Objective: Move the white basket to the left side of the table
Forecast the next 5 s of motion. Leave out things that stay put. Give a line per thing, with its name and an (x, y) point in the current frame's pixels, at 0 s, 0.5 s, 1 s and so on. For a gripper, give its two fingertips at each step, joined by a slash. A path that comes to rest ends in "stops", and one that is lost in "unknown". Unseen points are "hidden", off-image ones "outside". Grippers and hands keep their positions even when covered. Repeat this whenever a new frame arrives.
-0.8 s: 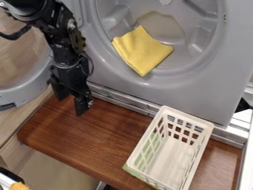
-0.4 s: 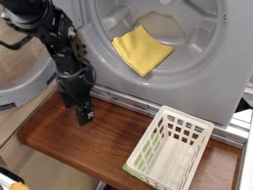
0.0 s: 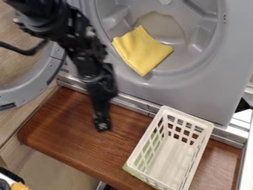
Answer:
white plastic basket: (169, 152) (169, 152) (169, 152) (169, 152) (169, 152) (166, 147) (161, 142) (110, 120) (58, 117) (56, 121) (55, 121)
black robot gripper: (100, 114)/(103, 131) (122, 137)/(119, 155) (144, 159)/(135, 179) (154, 175)/(143, 189) (151, 183)/(144, 189) (143, 182)/(139, 189) (136, 180)/(132, 187) (109, 171)/(111, 178) (91, 156)/(96, 162) (87, 148)/(96, 154) (77, 151)/(95, 156)

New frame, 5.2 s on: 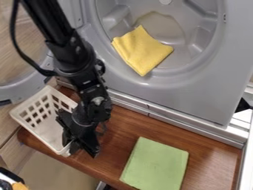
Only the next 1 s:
black robot gripper: (72, 152)/(94, 156) (69, 125)/(93, 143) (93, 109)/(116, 136)

